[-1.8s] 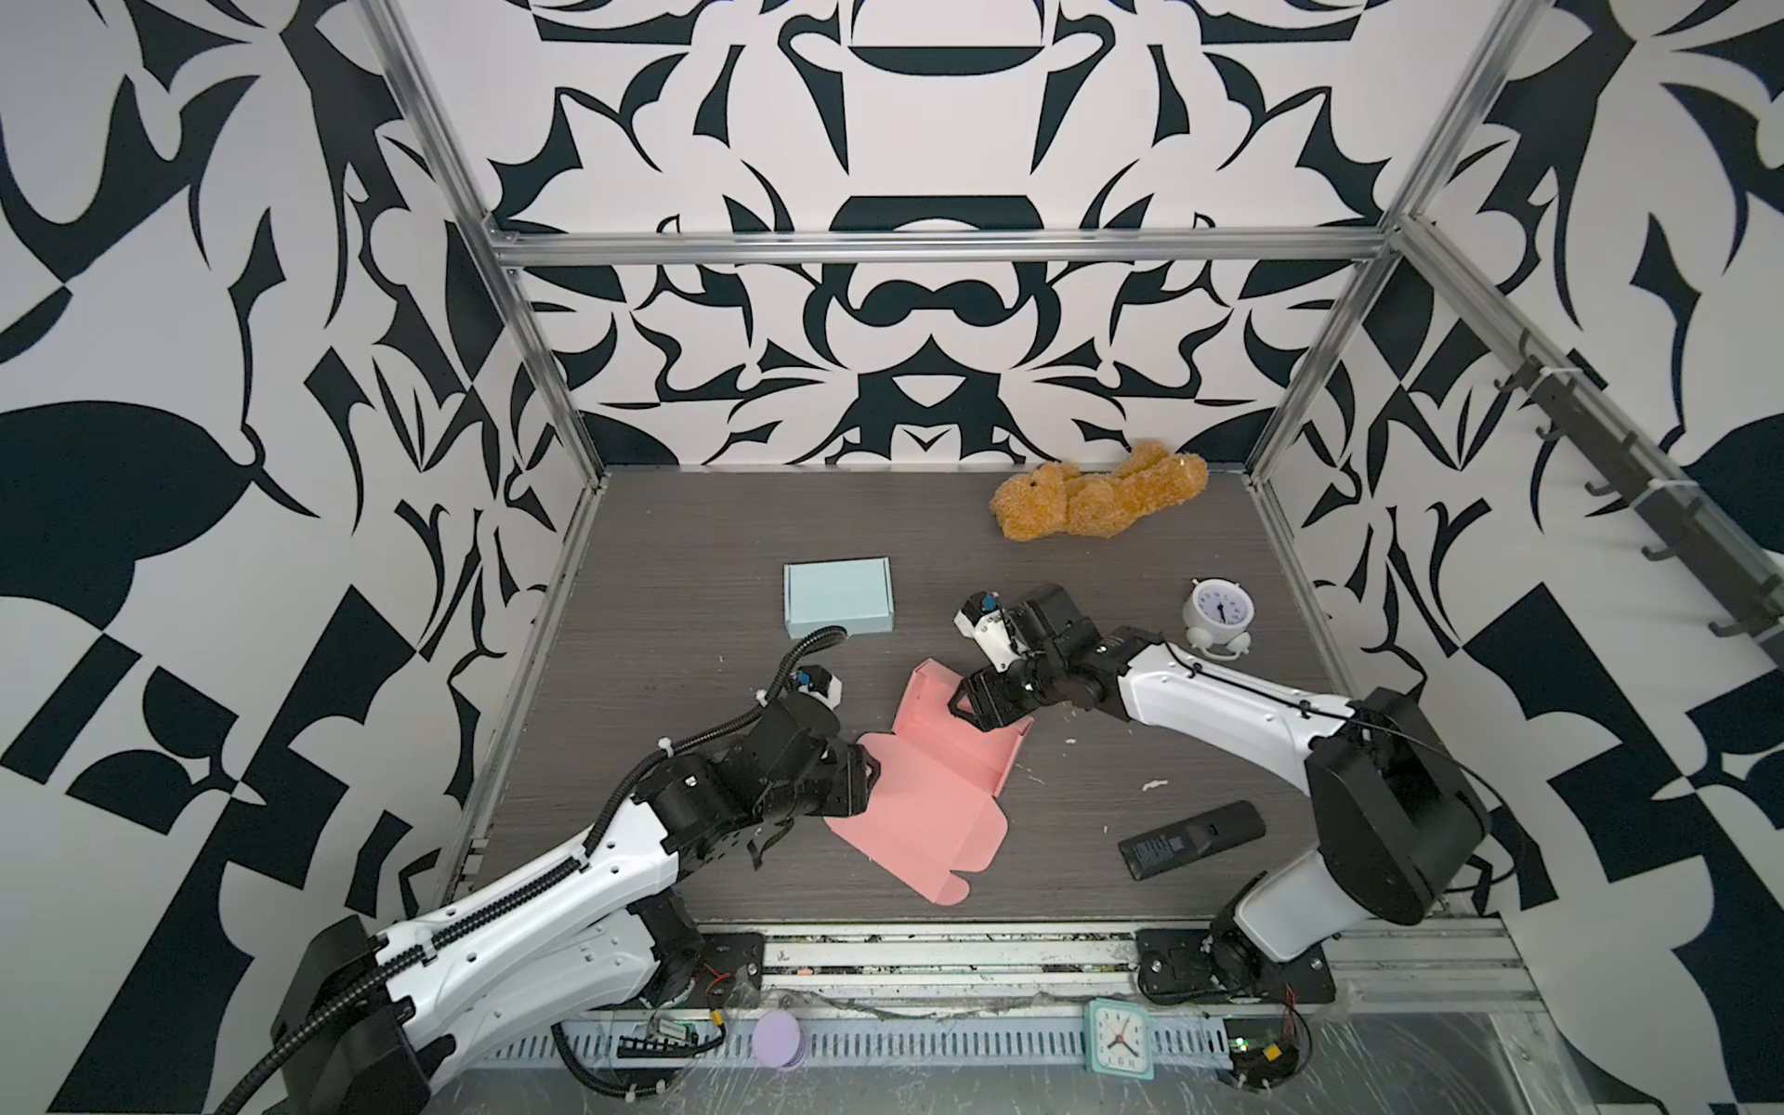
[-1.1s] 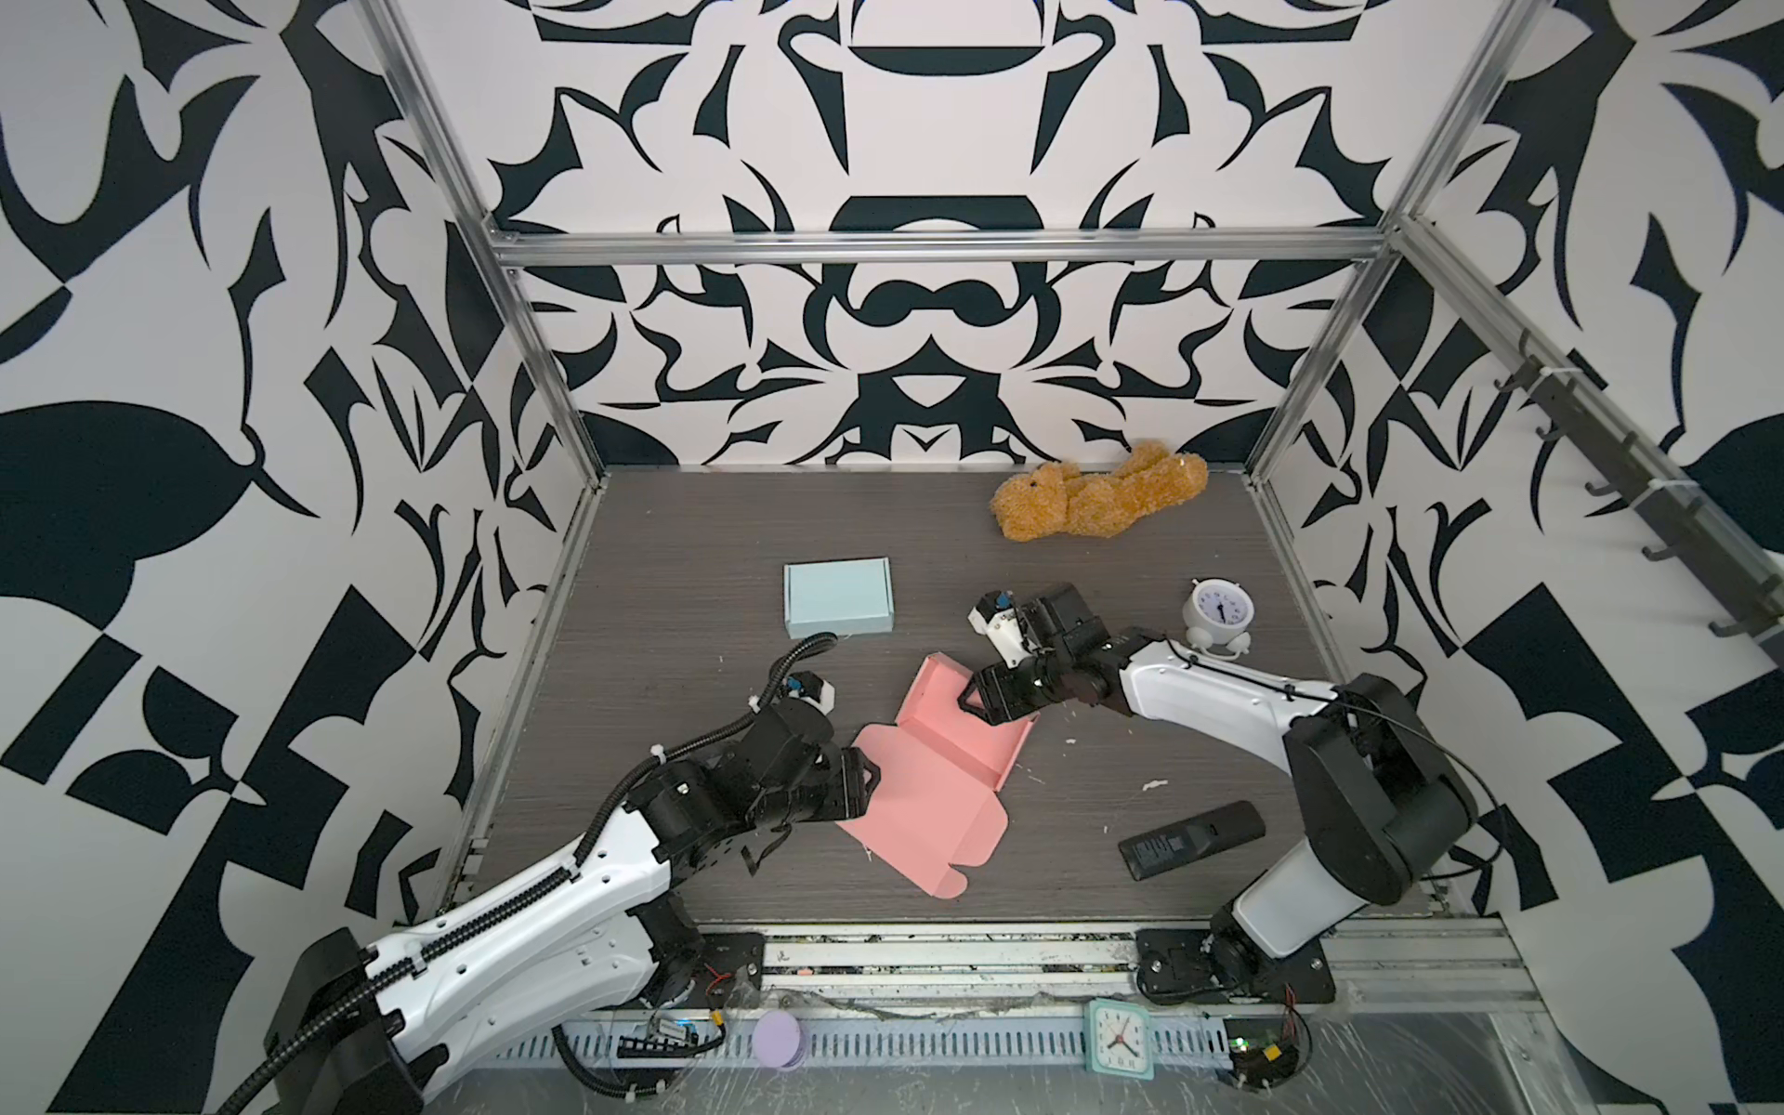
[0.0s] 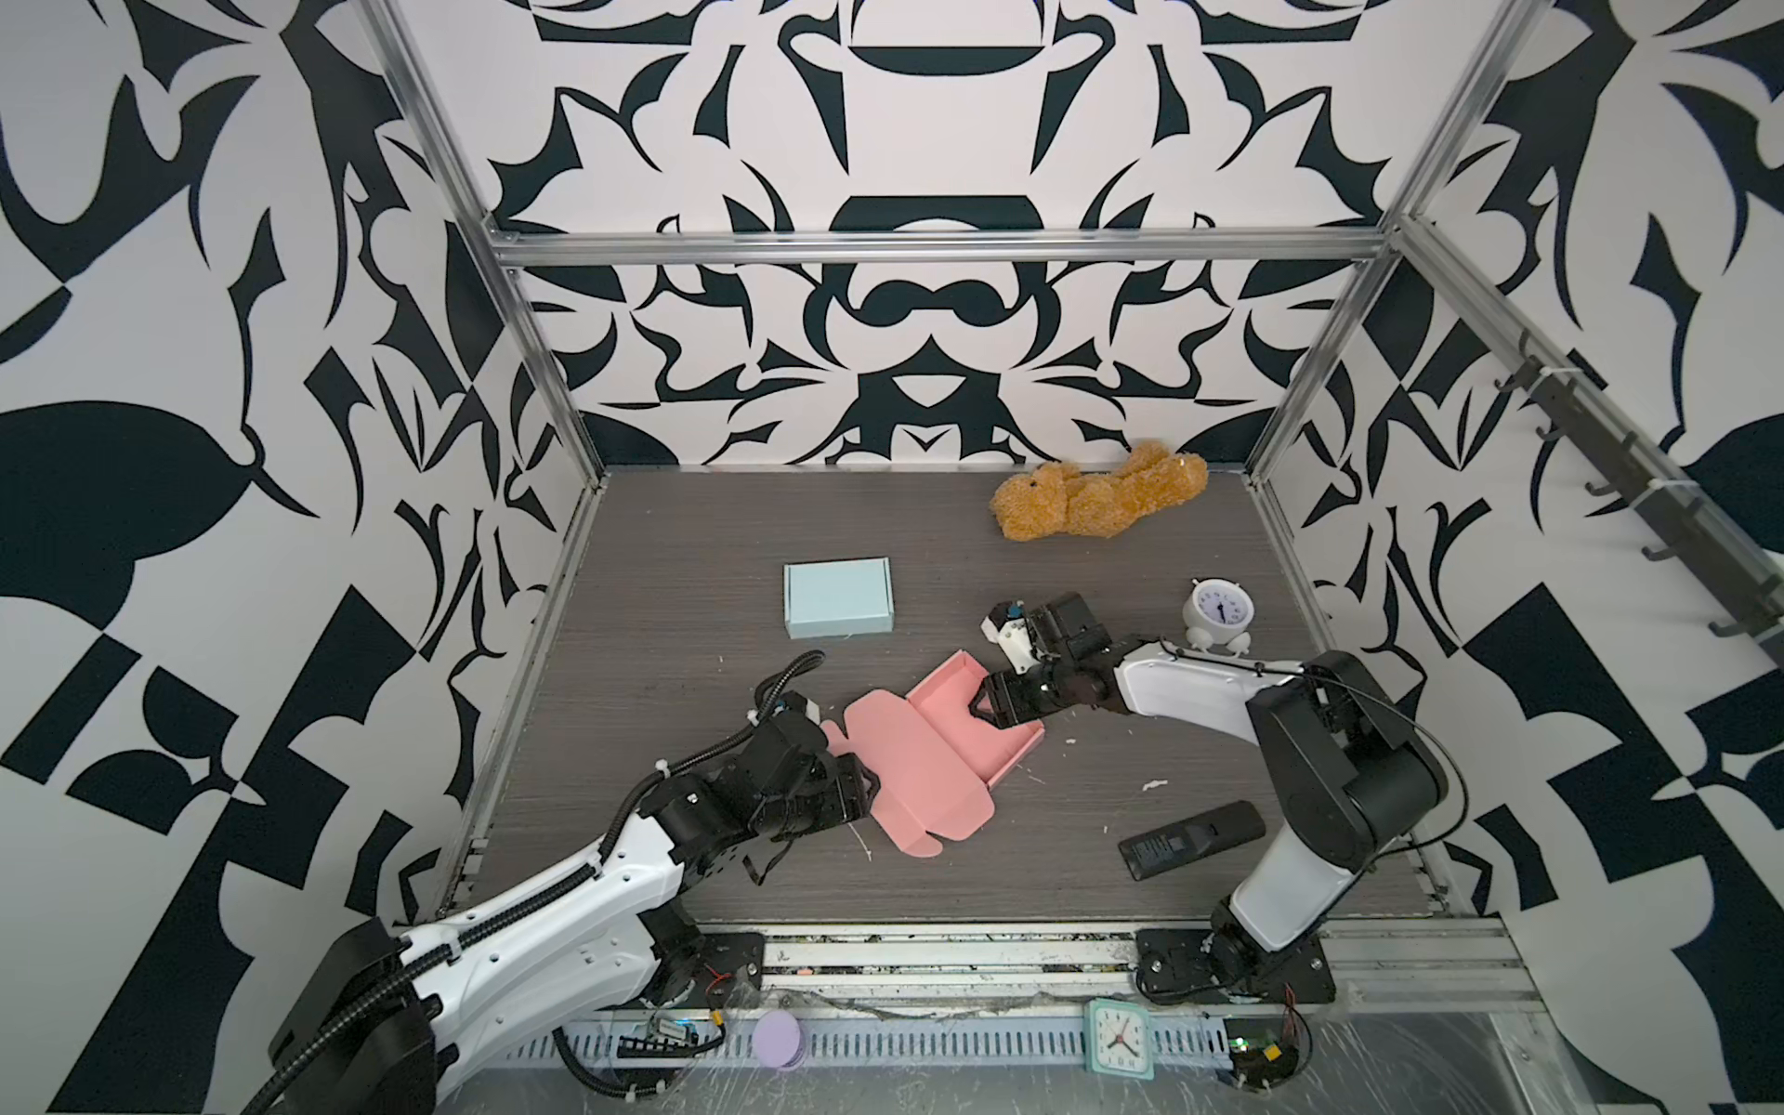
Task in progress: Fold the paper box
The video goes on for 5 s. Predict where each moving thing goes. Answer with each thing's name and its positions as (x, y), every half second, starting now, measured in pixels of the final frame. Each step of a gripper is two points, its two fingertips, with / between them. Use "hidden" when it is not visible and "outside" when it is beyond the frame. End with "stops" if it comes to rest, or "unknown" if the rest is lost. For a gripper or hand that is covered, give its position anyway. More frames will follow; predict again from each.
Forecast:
pink paper box: (937, 753) (939, 750) (939, 750) (937, 753) (917, 741) (895, 725) (909, 746) (898, 759) (893, 771) (891, 782) (889, 794)
robot's left gripper: (830, 797)/(876, 782) (862, 785)/(888, 775) (867, 777)/(879, 772) (866, 767)/(869, 766) (850, 746)/(853, 745) (855, 714)/(858, 714) (880, 718)/(883, 720) (883, 738)/(886, 740) (874, 750)/(876, 752) (869, 754)/(871, 756) (868, 764)/(870, 767)
robot's right gripper: (971, 710)/(1003, 700) (970, 709)/(1002, 700) (972, 705)/(1004, 694) (978, 693)/(1013, 680) (997, 680)/(1034, 662) (987, 684)/(1017, 660) (957, 698)/(978, 659) (927, 710)/(938, 665) (927, 722)/(934, 692) stops

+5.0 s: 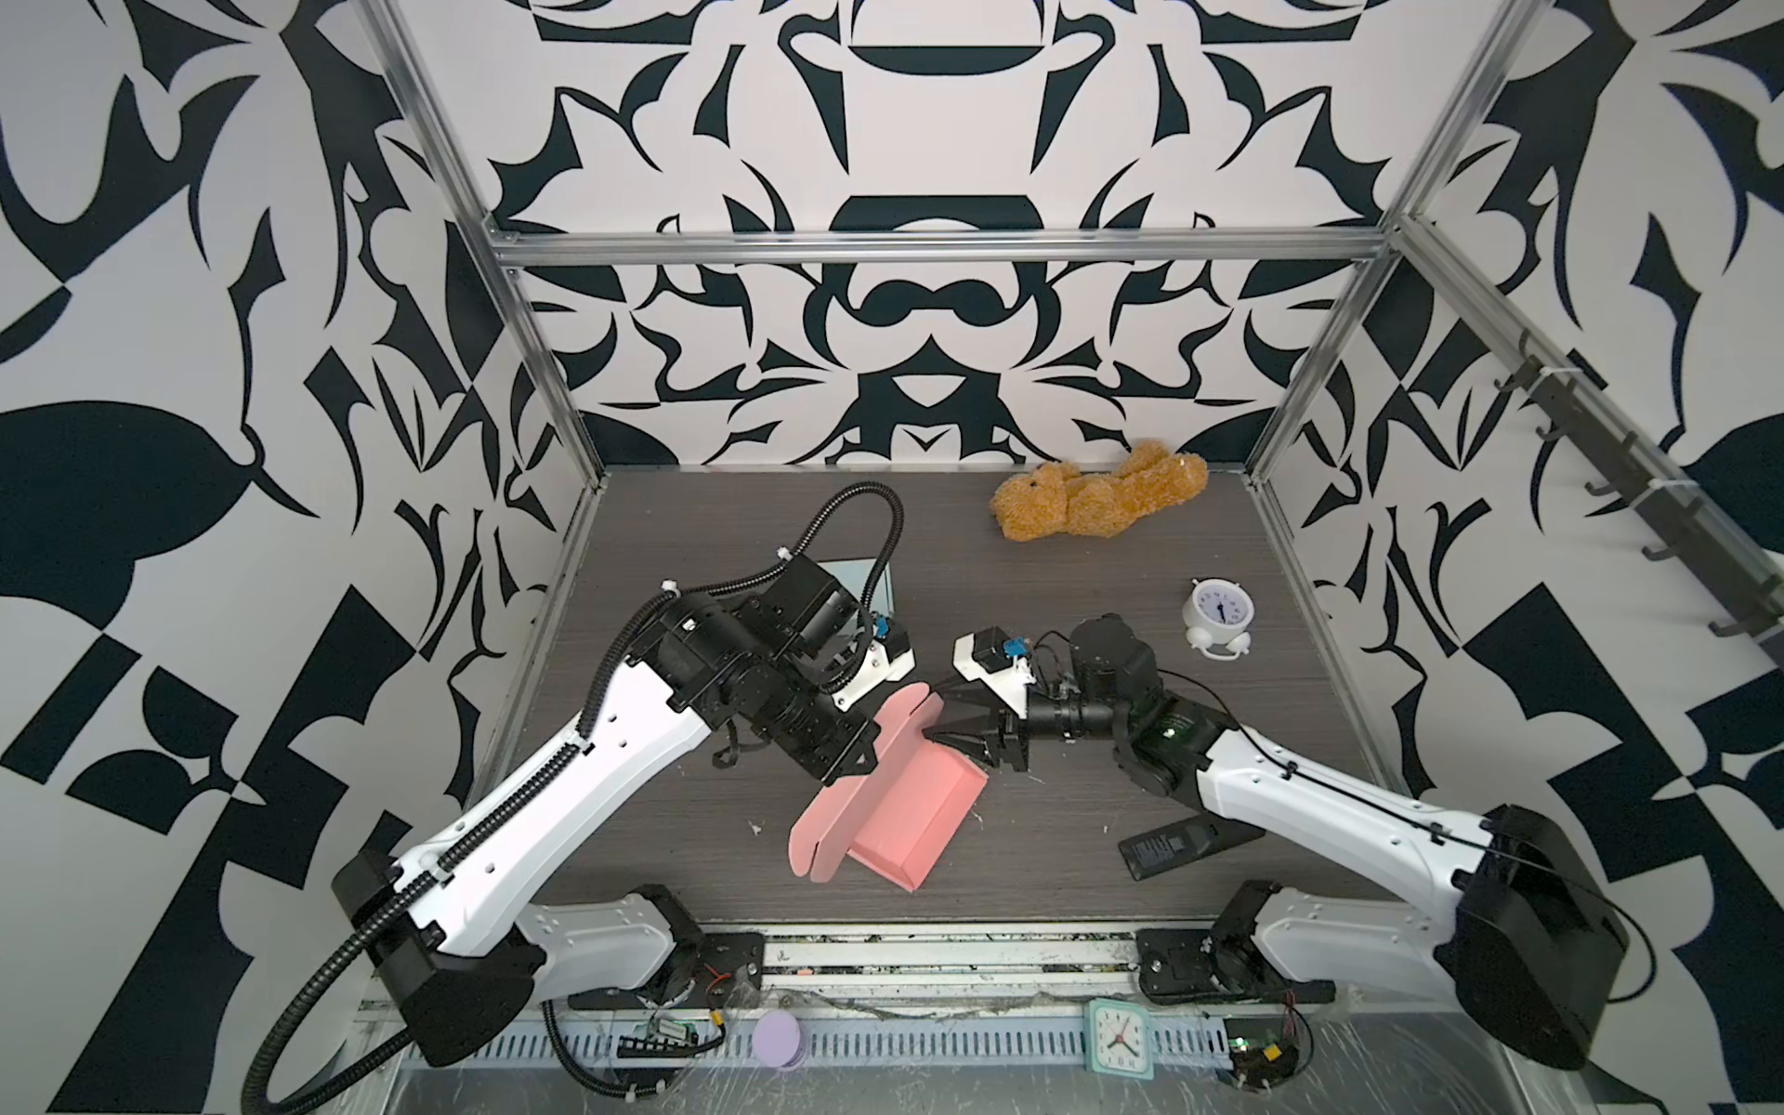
pink paper box: (889, 794) (891, 798) (894, 802) (895, 794) (901, 778) (928, 755) (945, 743) stops
robot's left gripper: (868, 764)/(870, 767) (875, 773)/(877, 775) (869, 769)/(872, 772) (835, 739)/(867, 766) (795, 707)/(851, 719) (830, 708)/(880, 717) (853, 694)/(905, 707) (857, 693)/(909, 712) (855, 705)/(907, 721) (867, 710)/(896, 717) (872, 719)/(883, 721)
robot's right gripper: (924, 733)/(929, 694) (923, 739)/(929, 694) (921, 737)/(923, 722) (925, 722)/(925, 720) (934, 718)/(935, 716) (972, 700)/(972, 698) (993, 690)/(994, 689) stops

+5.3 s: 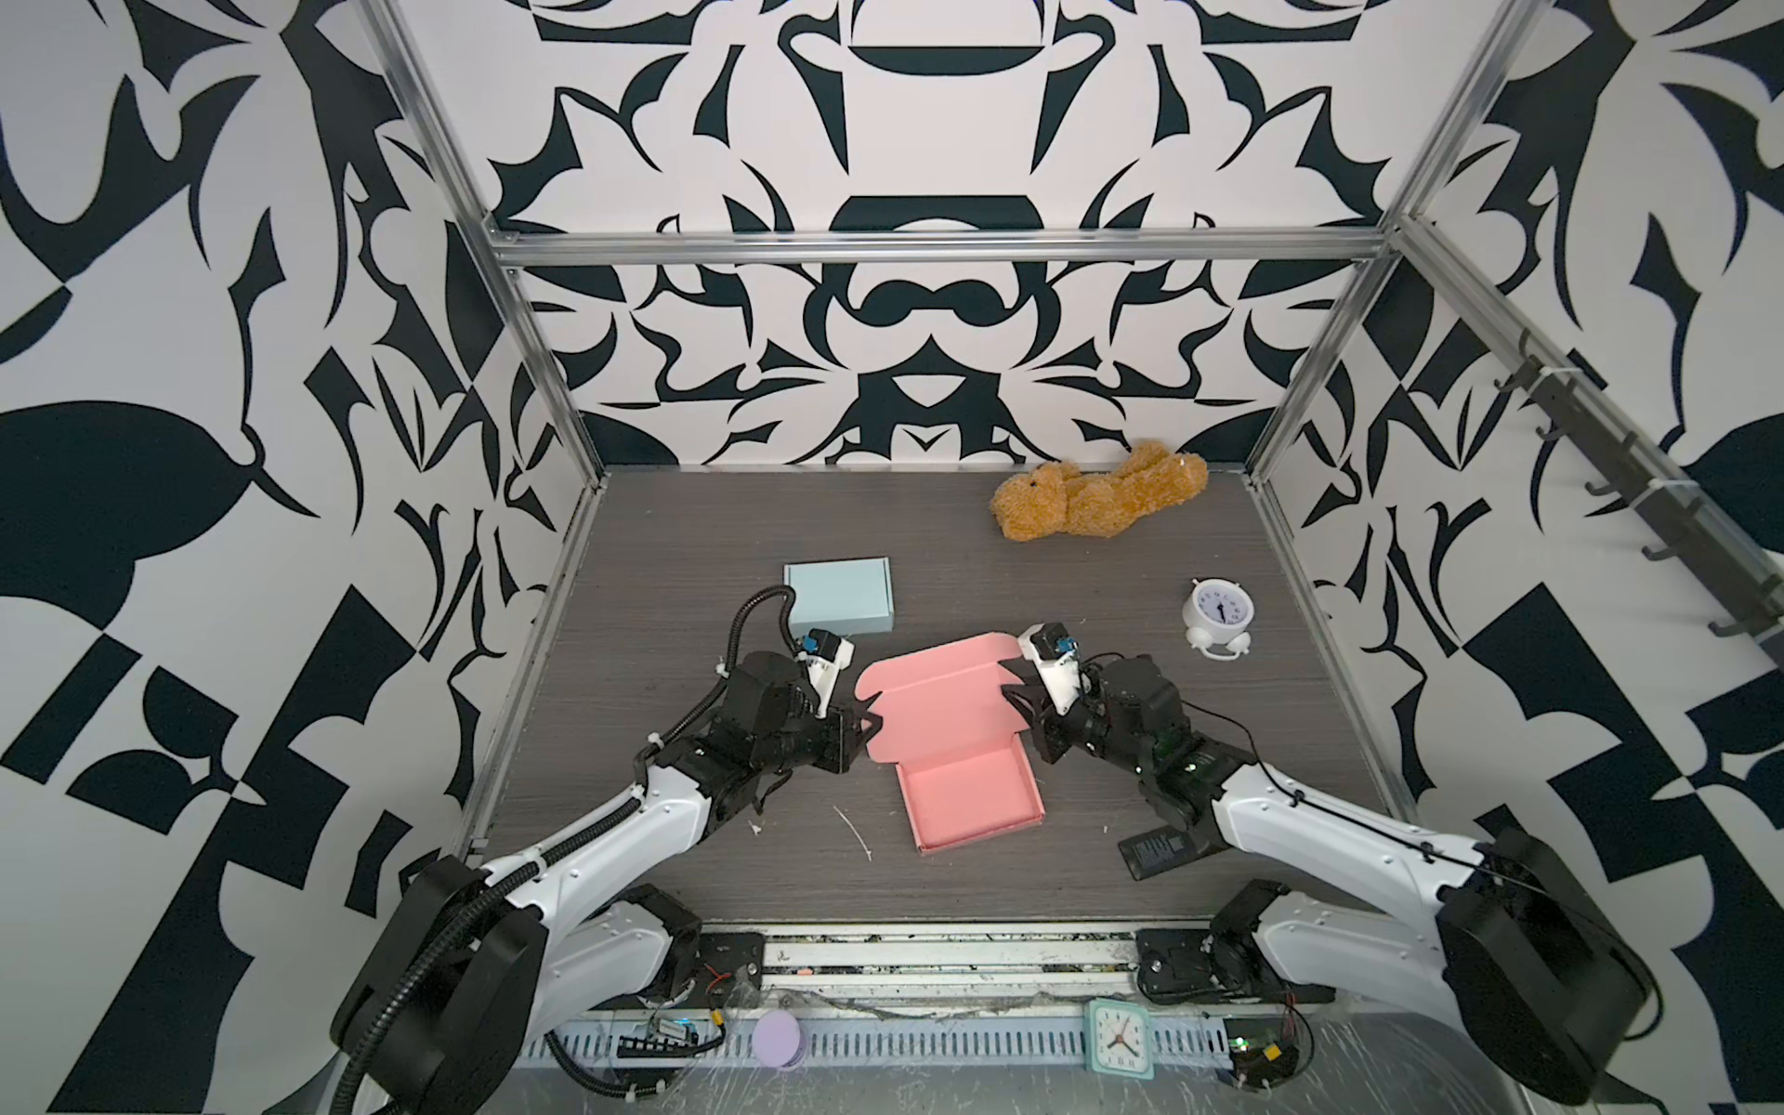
pink paper box: (953, 739) (948, 741) (939, 721) (934, 707) (936, 698) (938, 693) (943, 701) (949, 709) (955, 724) (962, 742) (969, 755)
robot's left gripper: (871, 720)/(880, 722) (870, 723)/(875, 724) (869, 707)/(872, 708) (864, 686)/(868, 686) (883, 664)/(887, 665) (889, 652)/(893, 653) (890, 674)/(894, 676) (894, 688)/(899, 691) (894, 702)/(899, 704) (902, 724)/(909, 727) (909, 746)/(922, 755)
robot's right gripper: (1003, 690)/(1009, 684) (1006, 690)/(1008, 688) (1000, 683)/(1001, 682) (985, 666)/(987, 665) (987, 671)/(994, 667) (989, 671)/(996, 667) (990, 682)/(997, 677) (993, 701)/(1002, 695) (993, 712)/(1003, 705) (1004, 731)/(1014, 723) (1011, 749)/(1026, 737)

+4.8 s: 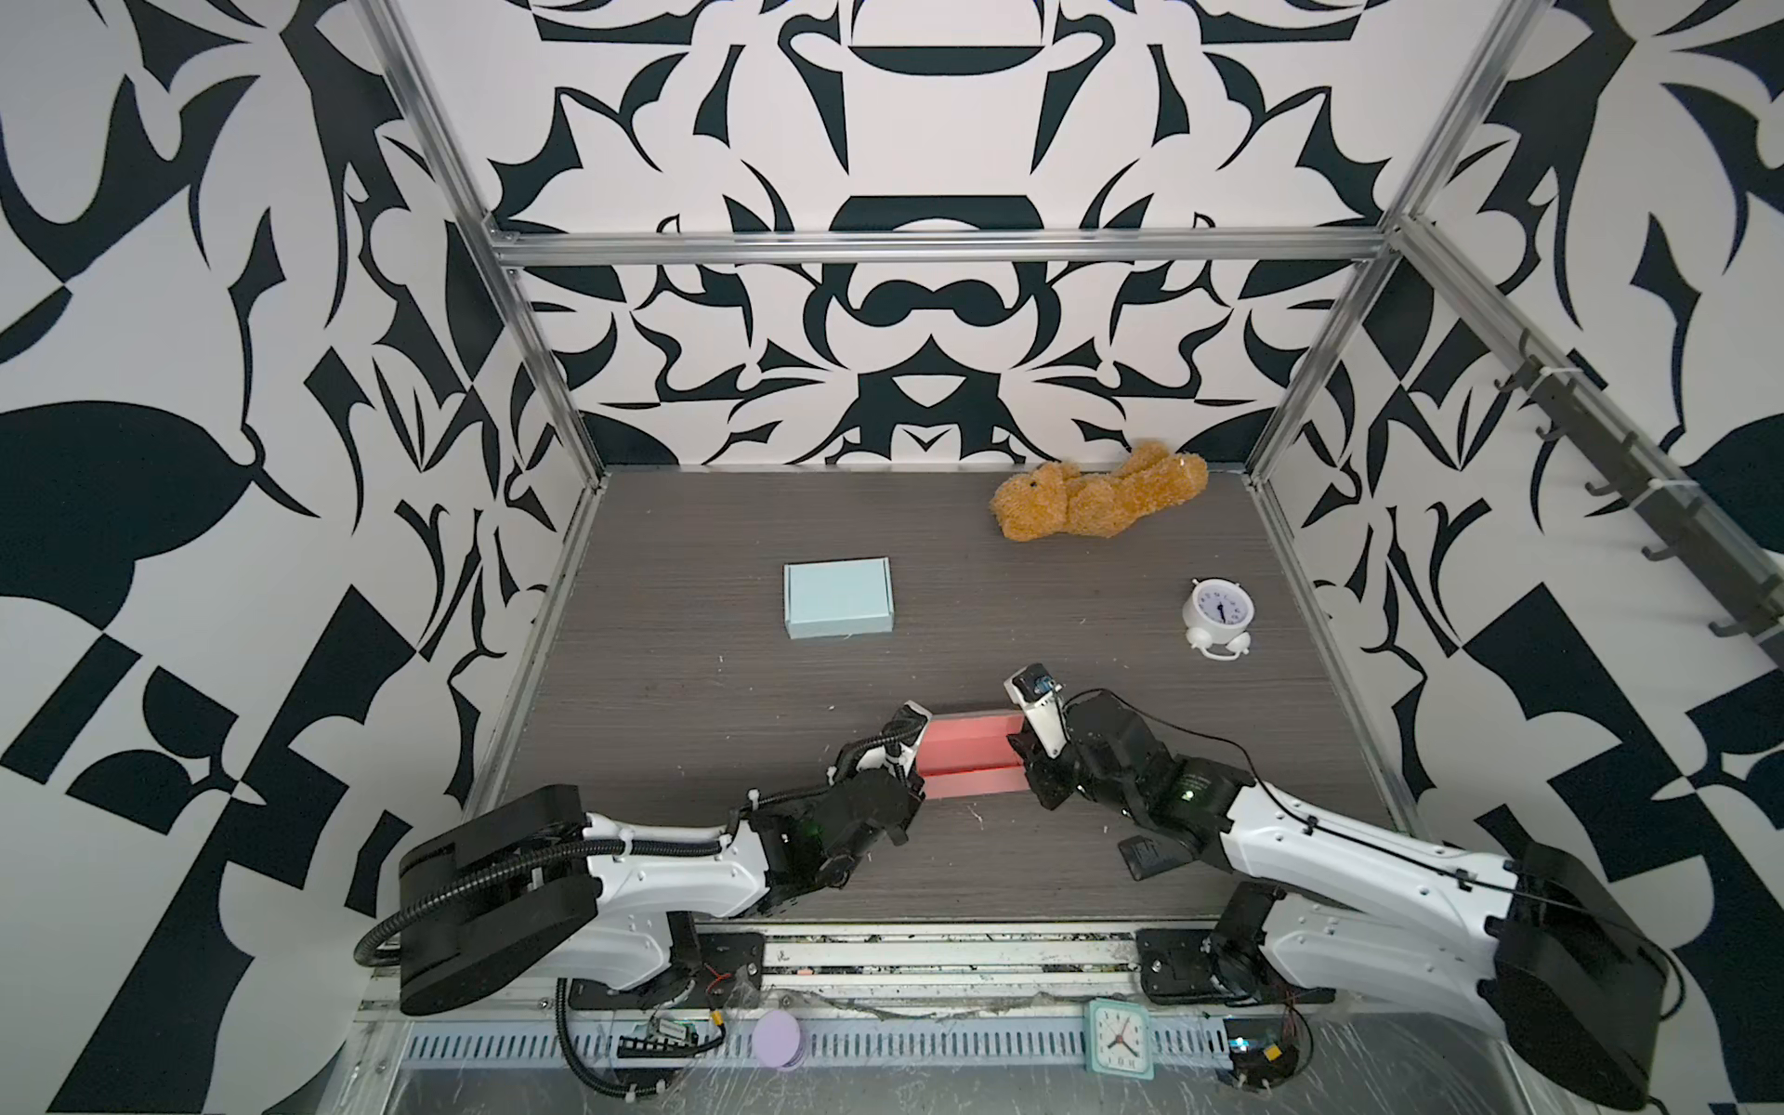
robot's left gripper: (906, 738)/(915, 744) (909, 749)/(933, 767) (878, 761)/(925, 802) (847, 713)/(905, 739) (848, 680)/(902, 686) (875, 688)/(923, 692) (881, 721)/(926, 723) (876, 744)/(918, 744) (881, 750)/(922, 749) stops
robot's right gripper: (1008, 741)/(1019, 732) (1012, 754)/(1037, 735) (1033, 758)/(1062, 737) (1016, 684)/(1055, 660) (1010, 669)/(1046, 653) (1003, 695)/(1039, 678) (1010, 725)/(1047, 710) (1014, 739)/(1051, 725) (1014, 749)/(1051, 737) (1010, 760)/(1046, 749) (1006, 766)/(1041, 755)

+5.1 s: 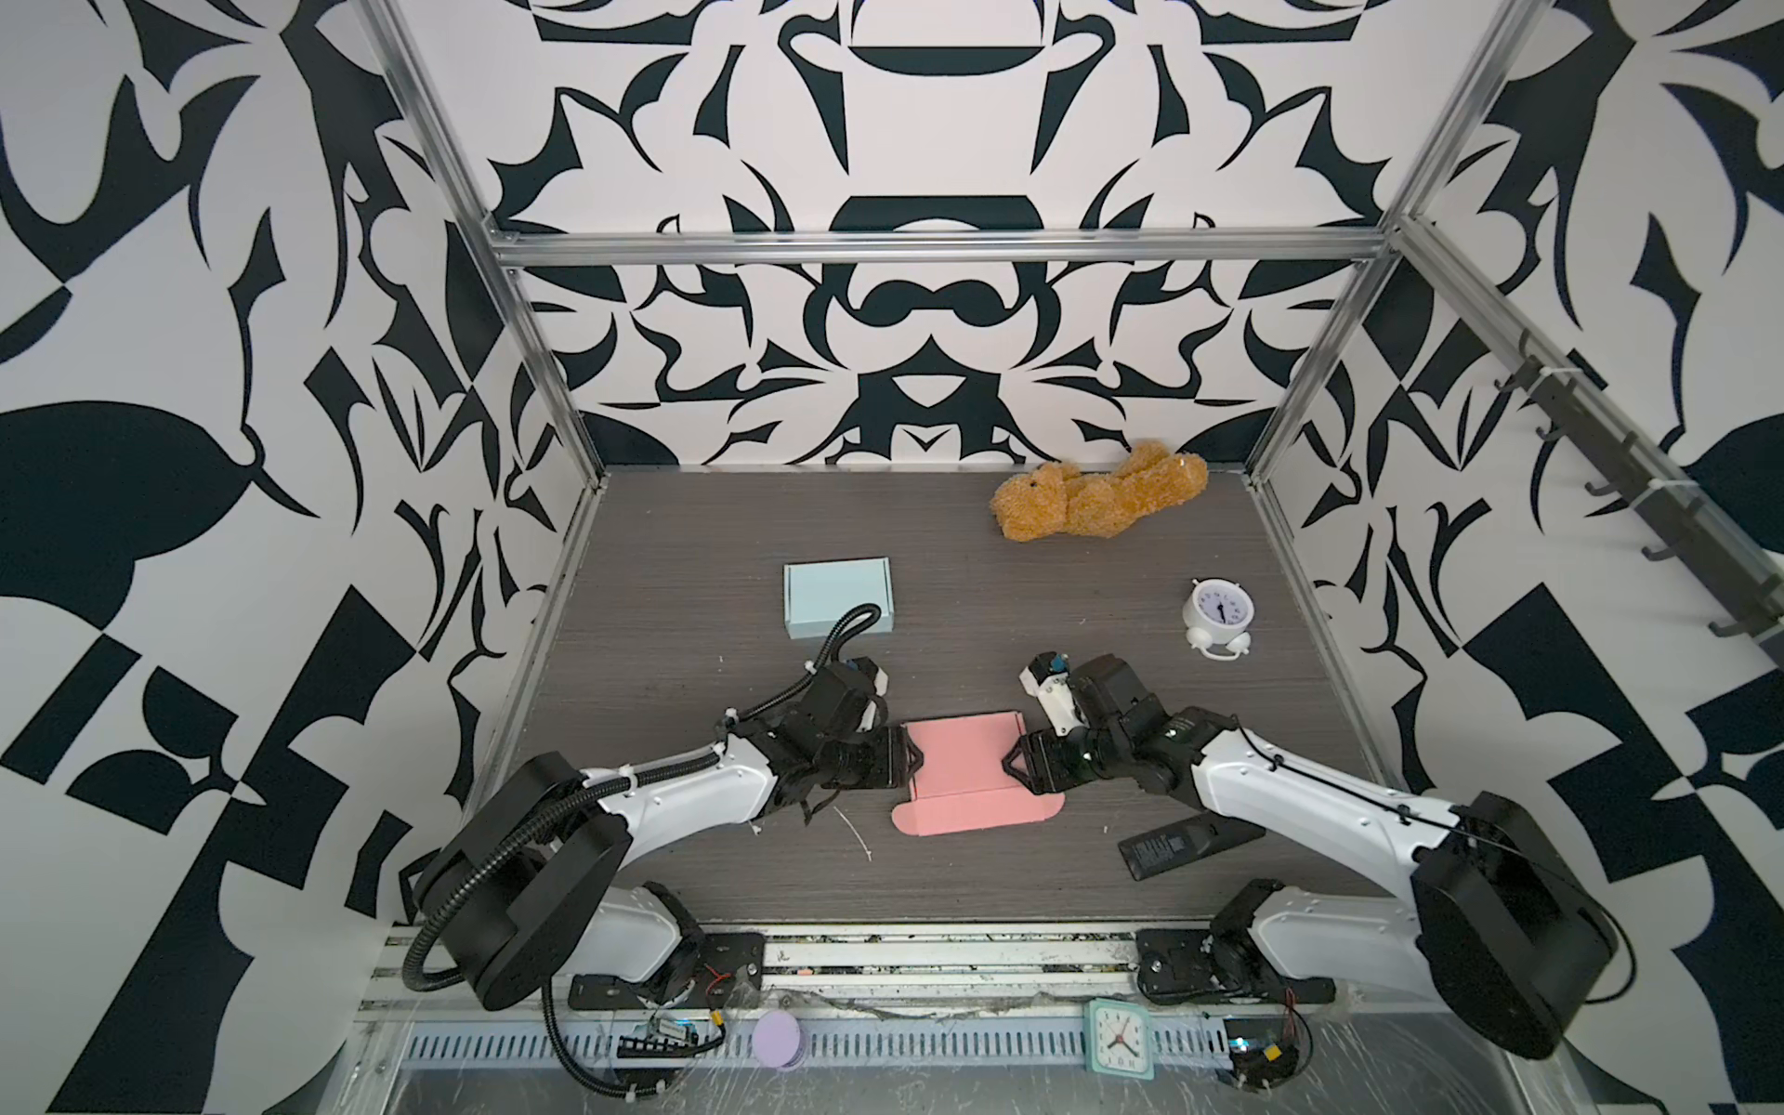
robot's left gripper: (887, 761)/(921, 759) (892, 762)/(920, 761) (900, 757)/(921, 756) (891, 742)/(910, 741) (882, 740)/(907, 738) (868, 739)/(902, 737) (872, 777)/(911, 779) (875, 783)/(915, 785) (880, 791)/(921, 791) (890, 799)/(930, 800) (895, 804)/(933, 806)
robot's right gripper: (1005, 765)/(1040, 755) (1002, 766)/(1033, 756) (995, 772)/(1026, 762) (981, 768)/(1012, 757) (977, 767)/(1014, 754) (994, 767)/(1038, 752) (1005, 799)/(1051, 782) (987, 813)/(1034, 796) (981, 815)/(1028, 800) stops

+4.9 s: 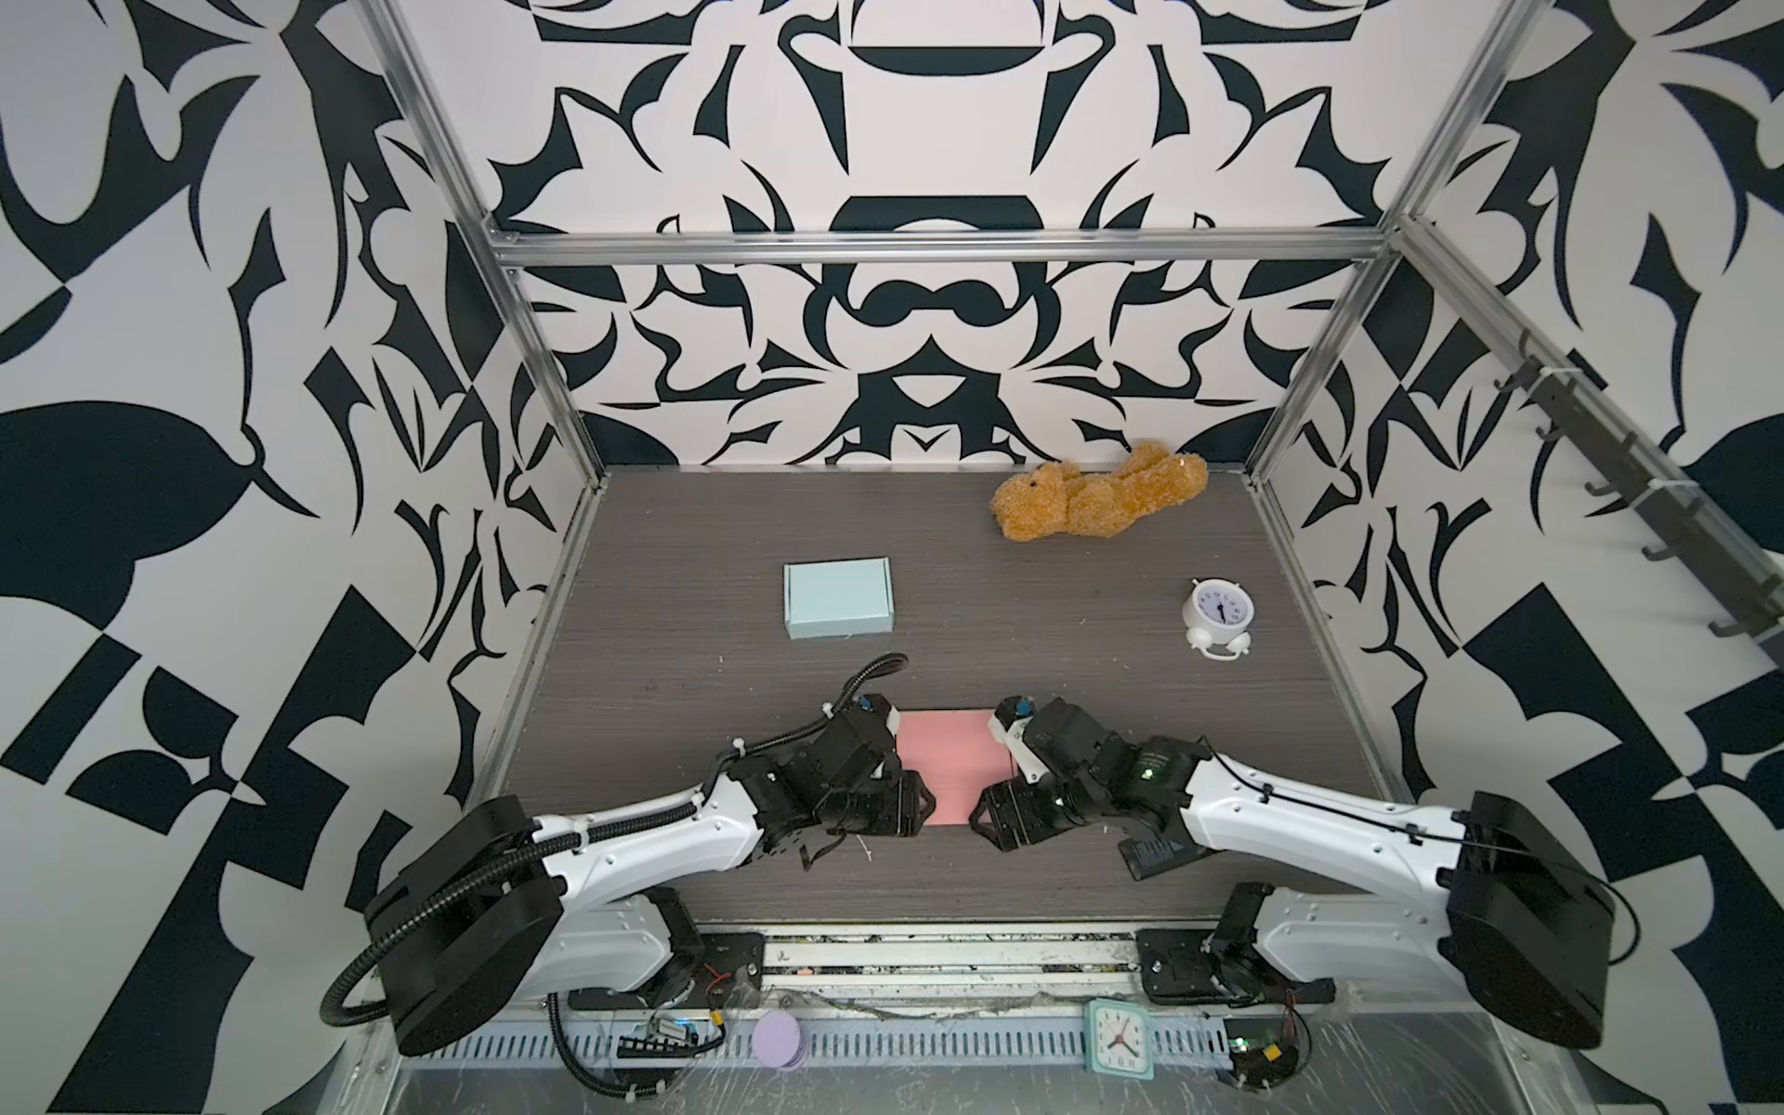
robot's left gripper: (894, 804)/(934, 806) (895, 804)/(933, 806) (896, 804)/(930, 805) (893, 801)/(928, 802) (873, 776)/(914, 776) (876, 751)/(908, 749) (884, 747)/(913, 745) (885, 748)/(913, 746) (879, 752)/(911, 750) (877, 727)/(915, 726) (894, 687)/(932, 686)
robot's right gripper: (972, 823)/(1020, 806) (971, 825)/(1020, 808) (974, 823)/(1022, 806) (977, 820)/(1025, 803) (978, 819)/(1027, 801) (976, 816)/(1025, 797) (978, 818)/(1026, 797) (984, 809)/(1034, 788) (995, 807)/(1047, 788) stops

